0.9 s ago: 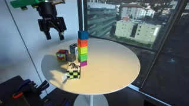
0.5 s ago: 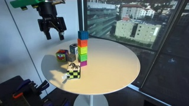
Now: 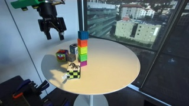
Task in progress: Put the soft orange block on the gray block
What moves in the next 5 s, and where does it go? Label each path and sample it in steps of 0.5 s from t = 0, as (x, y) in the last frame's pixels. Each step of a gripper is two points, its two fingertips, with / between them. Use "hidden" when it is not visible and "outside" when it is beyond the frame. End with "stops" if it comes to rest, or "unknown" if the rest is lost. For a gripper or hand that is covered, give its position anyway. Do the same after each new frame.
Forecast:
gripper: (62, 40)/(50, 40) (61, 42)/(50, 40) (61, 44)/(50, 41) (63, 44)/(52, 42) (63, 46)/(52, 44) (63, 49)/(53, 48) (64, 51)/(54, 49) (65, 50)/(55, 49) (66, 51)/(57, 50) (67, 52)/(58, 51) (66, 53)/(60, 52)

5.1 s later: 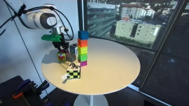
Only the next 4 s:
soft multicolored block with orange crab picture: (63, 55) (63, 52) (63, 48) (67, 48) (69, 49) (69, 51) stops
gripper: (66, 53)/(61, 52) (65, 50)/(62, 50) (65, 46)/(62, 45) (69, 46)/(66, 45) (72, 47)/(68, 46) (74, 46)/(66, 45) (72, 45)/(64, 44) (69, 44)/(60, 43) (68, 41)/(59, 39)

